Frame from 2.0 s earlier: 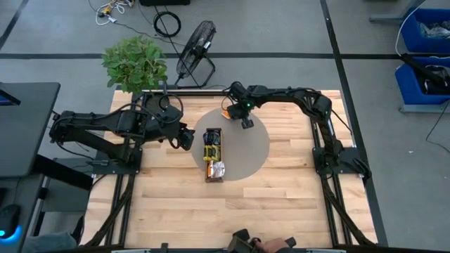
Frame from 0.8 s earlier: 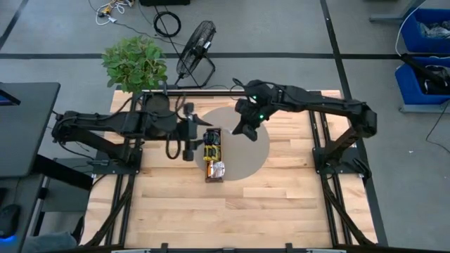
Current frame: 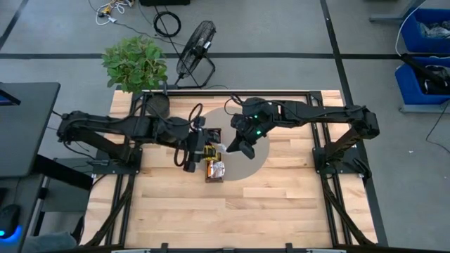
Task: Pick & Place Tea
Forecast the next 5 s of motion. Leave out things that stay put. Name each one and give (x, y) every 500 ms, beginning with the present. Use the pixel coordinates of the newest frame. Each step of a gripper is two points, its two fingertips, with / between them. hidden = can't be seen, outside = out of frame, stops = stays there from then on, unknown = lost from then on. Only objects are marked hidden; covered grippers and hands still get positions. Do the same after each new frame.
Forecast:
orange and white tea packet: (221, 148) (222, 153) (224, 157) (215, 158) (207, 168) (210, 169) (213, 171) (214, 171) (213, 171) stops
robot's left gripper: (219, 142)/(216, 155) (221, 135)/(219, 148) (215, 135)/(214, 147) (200, 127)/(200, 138) (193, 128)/(193, 136) (190, 138)/(190, 146) (187, 141)/(186, 149) stops
robot's right gripper: (227, 151)/(227, 151) (227, 153)/(227, 153) (228, 160)/(228, 160) (219, 161)/(219, 161) (206, 171)/(206, 171) (204, 169)/(204, 169) (209, 168)/(209, 168) (211, 171)/(211, 171) (212, 170)/(212, 170) (211, 173)/(211, 173) (211, 176)/(211, 176)

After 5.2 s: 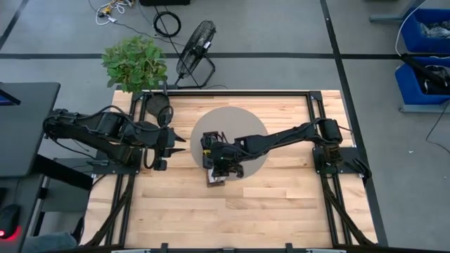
robot's left gripper: (187, 141)/(186, 149) (187, 141)/(186, 149) (187, 141)/(186, 149) (187, 141)/(186, 149) (187, 141)/(186, 149) (186, 142)/(186, 149) (187, 142)/(186, 149) (195, 139)/(194, 147) (203, 138)/(203, 143) (210, 145)/(210, 145) (197, 144)/(197, 144)
robot's right gripper: (212, 175)/(212, 175) (209, 170)/(209, 170) (206, 170)/(206, 170) (209, 169)/(209, 169) (205, 170)/(211, 171) (209, 165)/(215, 165) (227, 157)/(227, 156) (235, 153)/(235, 153) (244, 151)/(244, 151) (246, 149)/(246, 149) (246, 146)/(246, 146)

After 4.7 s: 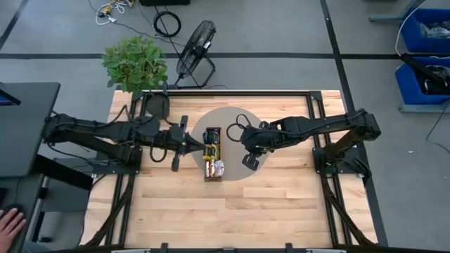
robot's left gripper: (208, 147)/(208, 148) (189, 143)/(189, 143) (179, 145)/(179, 145) (169, 143)/(169, 143) (173, 149)/(173, 150) (177, 157)/(177, 157) stops
robot's right gripper: (246, 149)/(246, 149) (246, 146)/(246, 146) (255, 147)/(255, 146) (255, 148)/(256, 147) (253, 152)/(253, 152) (254, 154)/(254, 154) (266, 148)/(266, 148) (265, 143)/(265, 142) (265, 141)/(265, 141) (267, 138)/(267, 138) (272, 137)/(272, 137)

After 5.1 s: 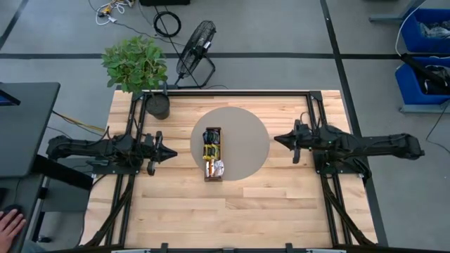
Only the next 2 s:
robot's right gripper: (274, 138)/(274, 138) (282, 138)/(282, 138) (281, 149)/(281, 149) (280, 146)/(280, 146) (280, 146)/(280, 145)

